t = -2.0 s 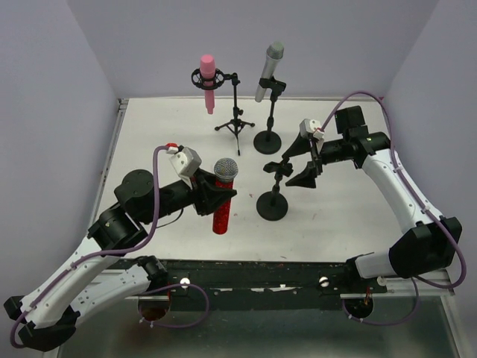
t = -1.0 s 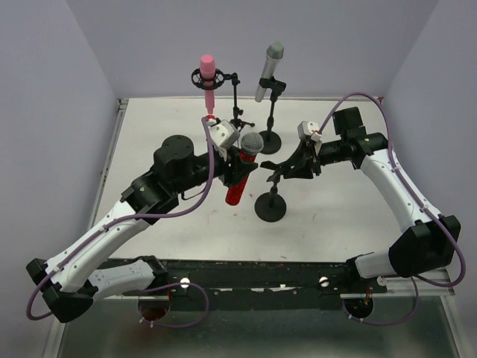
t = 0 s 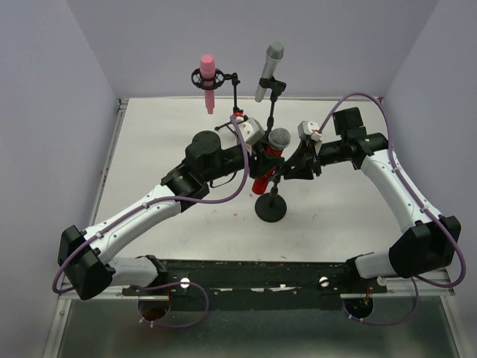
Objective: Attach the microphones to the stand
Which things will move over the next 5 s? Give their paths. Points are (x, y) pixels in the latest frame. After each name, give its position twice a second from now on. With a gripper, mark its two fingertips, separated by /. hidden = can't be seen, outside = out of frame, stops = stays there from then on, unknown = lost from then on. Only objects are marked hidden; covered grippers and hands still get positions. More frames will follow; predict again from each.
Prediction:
robot's left gripper: (277, 148)/(284, 158) (282, 152)/(288, 163) (280, 153)/(287, 163) (276, 155)/(283, 165) (276, 155)/(283, 165) (269, 152)/(285, 171) (244, 144)/(265, 166) (197, 171)/(219, 191) (191, 181)/(213, 199) stops
robot's right gripper: (283, 176)/(282, 167) (283, 177)/(282, 168) (284, 177)/(282, 168) (283, 177)/(282, 169) (284, 186)/(280, 165) (286, 190)/(282, 168) (291, 191)/(289, 169) (288, 198)/(284, 175) (282, 197)/(275, 177) (287, 201)/(281, 180) (282, 197)/(283, 175)

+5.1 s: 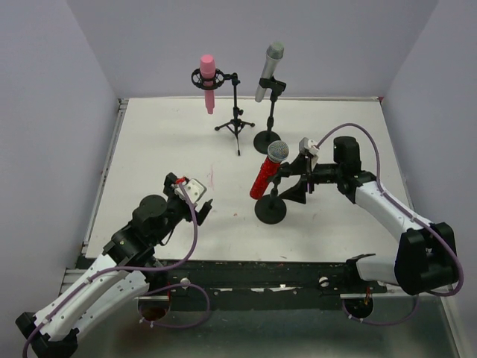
red glitter microphone: (268, 169) (268, 168) (271, 157) (297, 132) (312, 97) (308, 92) stops
black round-base microphone stand: (273, 195) (273, 195) (277, 191) (298, 170) (307, 137) (305, 130) stops
robot's left gripper: (189, 180)/(211, 199) (189, 180)/(211, 199) (189, 180)/(211, 199) (189, 180)/(211, 198) (188, 180)/(211, 198) (188, 180)/(210, 198) (187, 180)/(210, 198) (184, 179)/(208, 196) (158, 161)/(186, 168) (149, 166)/(177, 168) (154, 169)/(182, 173)
robot's right gripper: (279, 195)/(280, 174) (272, 188)/(272, 179) (271, 183)/(271, 181) (302, 156)/(303, 154) (309, 123)/(311, 122) (306, 118)/(308, 117) (303, 123)/(310, 116) (306, 132)/(322, 119) (329, 137)/(352, 129) (341, 148)/(365, 150) (344, 153)/(368, 157)

